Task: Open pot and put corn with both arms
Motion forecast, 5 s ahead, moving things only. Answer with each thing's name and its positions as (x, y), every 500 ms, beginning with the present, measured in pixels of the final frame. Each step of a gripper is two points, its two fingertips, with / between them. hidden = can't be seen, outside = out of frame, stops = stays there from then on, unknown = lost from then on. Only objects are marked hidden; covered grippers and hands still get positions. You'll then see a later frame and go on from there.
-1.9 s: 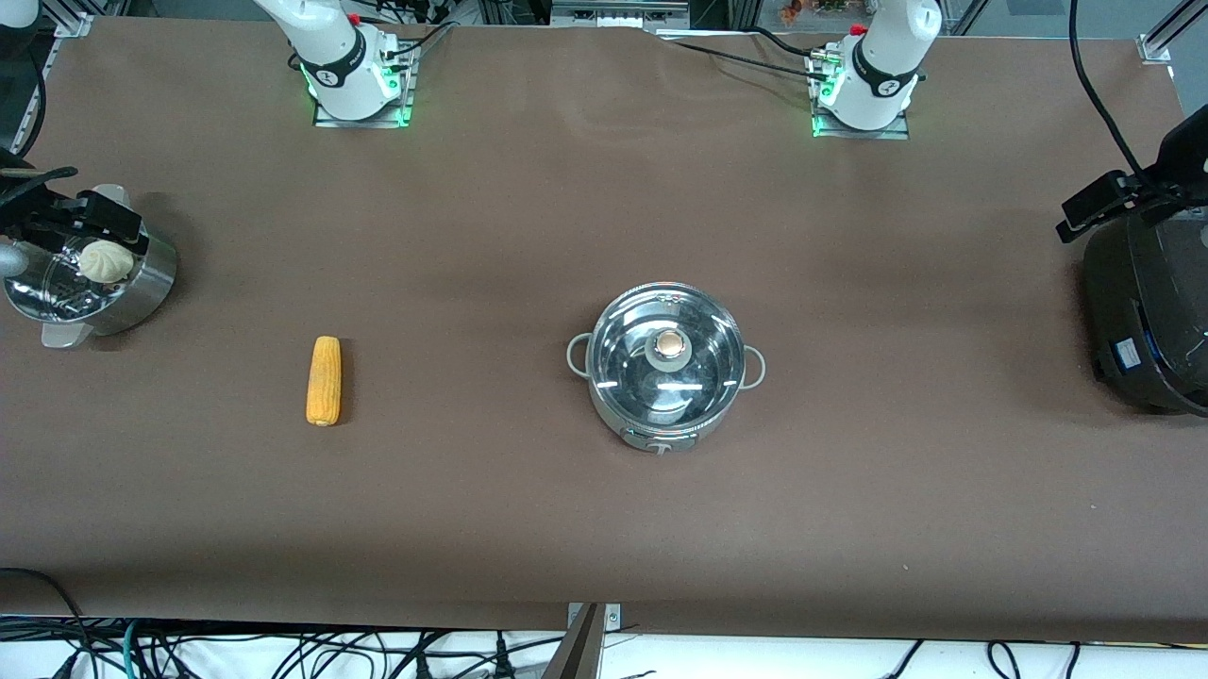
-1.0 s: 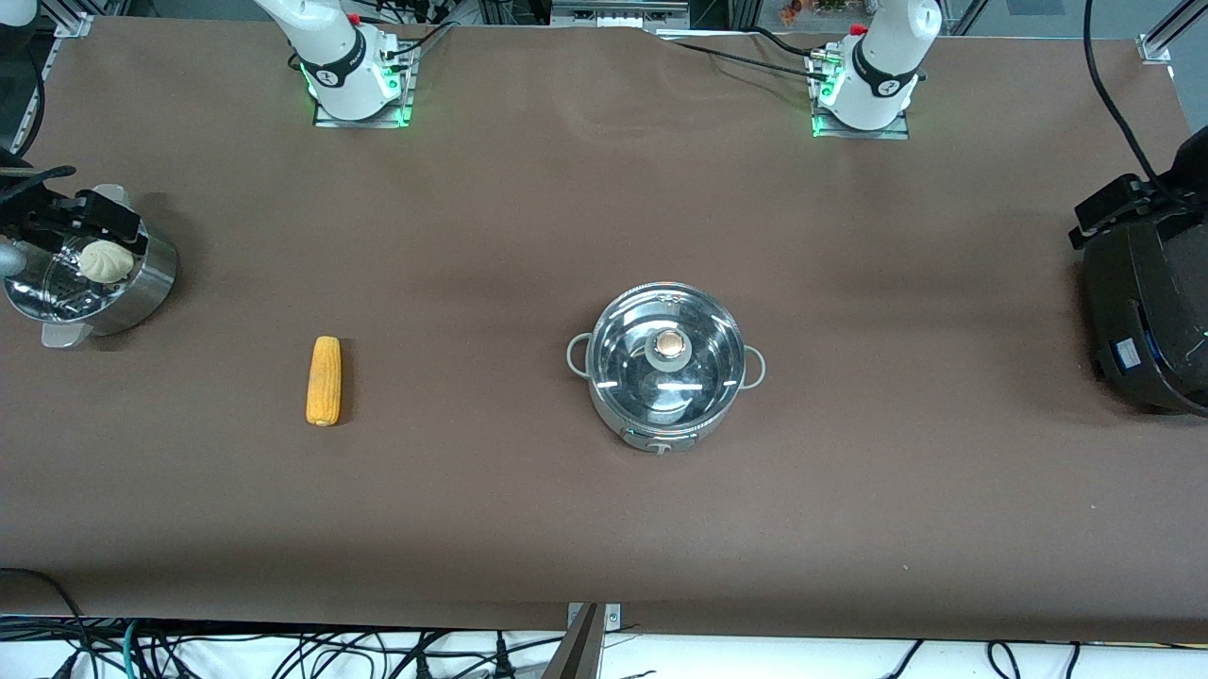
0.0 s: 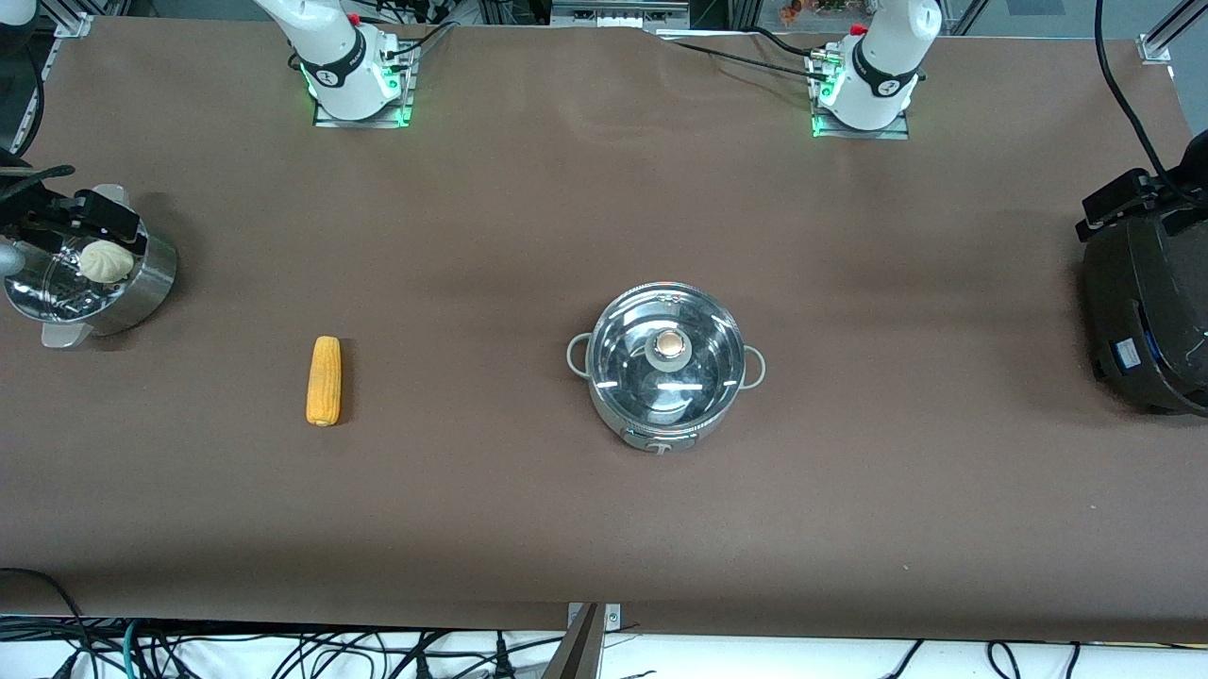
robot's left gripper: (1082, 233)/(1163, 227) (1081, 232)/(1163, 227) (1081, 232)/(1163, 227) (1081, 233)/(1163, 227) (1069, 235)/(1149, 231) (1035, 267)/(1109, 264) (999, 268)/(1069, 268) (840, 285)/(904, 274) (712, 315)/(771, 299) (643, 342)/(699, 329) (642, 350)/(696, 337)
robot's right gripper: (62, 247)/(140, 248) (67, 249)/(143, 251) (86, 275)/(158, 277) (120, 314)/(186, 316) (133, 331)/(198, 333) (167, 366)/(228, 366) (240, 383)/(297, 381) (260, 395)/(313, 394) (281, 395)/(331, 394) (288, 386)/(337, 385) (298, 382)/(341, 381)

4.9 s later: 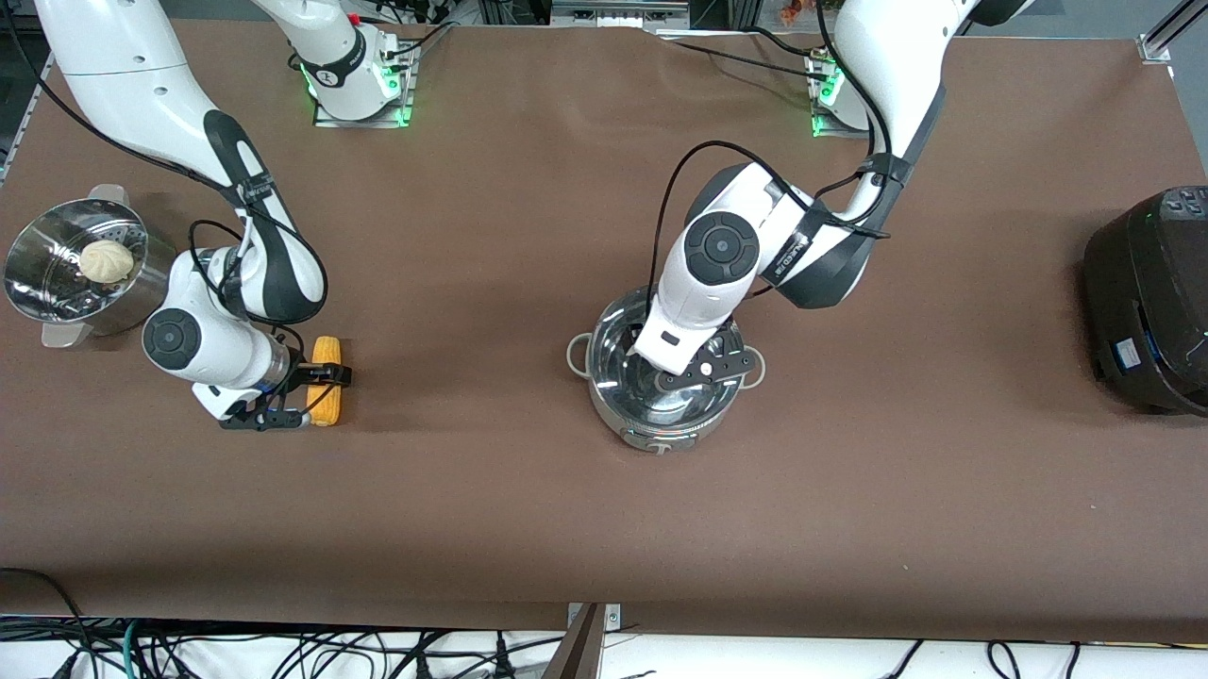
yellow corn cob: (325, 381) (325, 381) (317, 388) (353, 371) (391, 354) (492, 328) (603, 333) (647, 345) (656, 354) (660, 360) (648, 373)
glass pot lid with knob: (666, 355) (666, 355) (666, 355) (755, 369) (847, 383) (922, 389) (936, 403) (923, 415) (912, 420) stops
robot's left gripper: (641, 349)/(696, 336) (648, 350)/(689, 341) (652, 350)/(681, 343) (688, 363)/(719, 354) (841, 388)/(874, 383) (917, 382)/(948, 382) (937, 395)/(966, 398) (914, 412)/(941, 414) (904, 414)/(931, 416) (892, 410)/(943, 415) (927, 388)/(983, 393)
robot's right gripper: (295, 382)/(342, 381) (311, 382)/(334, 382) (305, 390)/(328, 389) (287, 393)/(304, 392) (341, 362)/(359, 362) (479, 330)/(497, 328) (604, 328)/(622, 329) (649, 349)/(666, 350) (652, 355)/(668, 356) (646, 350)/(682, 353) (616, 348)/(673, 346)

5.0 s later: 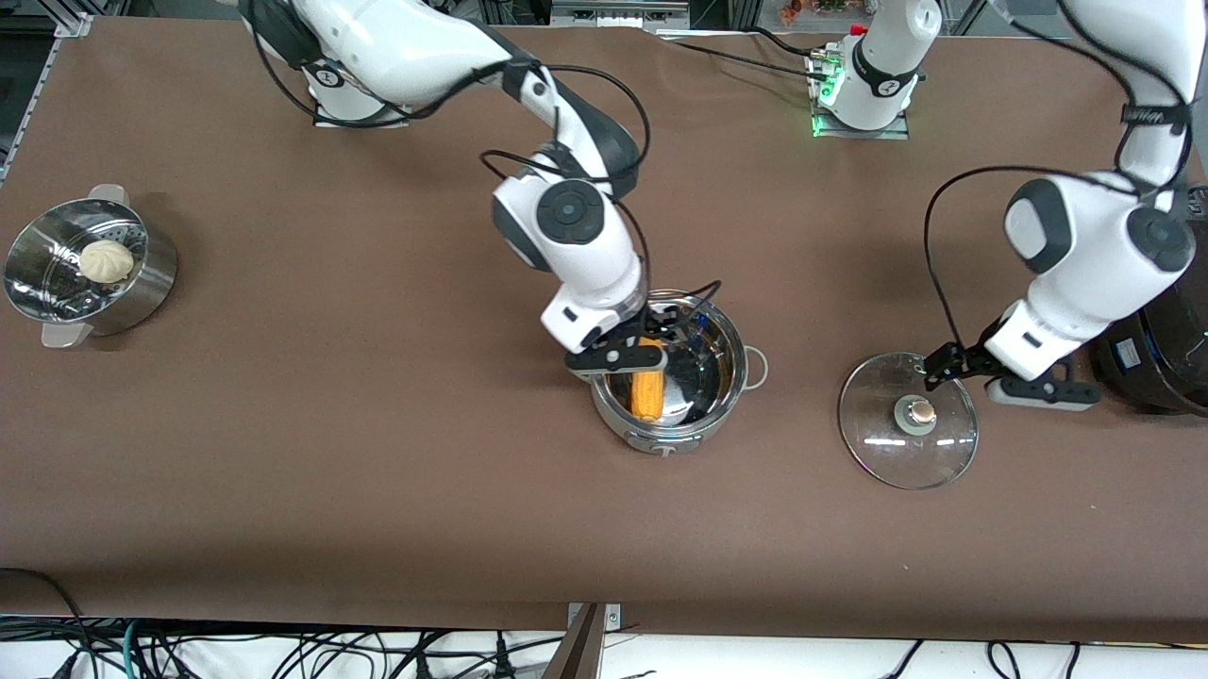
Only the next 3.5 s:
robot's left gripper: (931, 386)/(988, 391) (1017, 301)/(1086, 307) (1095, 184)/(1178, 182) (1104, 194)/(1187, 190) (1107, 209)/(1183, 205) (1100, 210)/(1176, 207) (1087, 214)/(1162, 212) (1059, 211)/(1139, 211)
robot's right gripper: (608, 349)/(665, 345) (412, 350)/(480, 340) (225, 331)/(297, 324) (160, 329)/(232, 325) (128, 321)/(203, 321) (92, 248)/(170, 254) (112, 247)/(187, 252) (109, 257)/(184, 262)

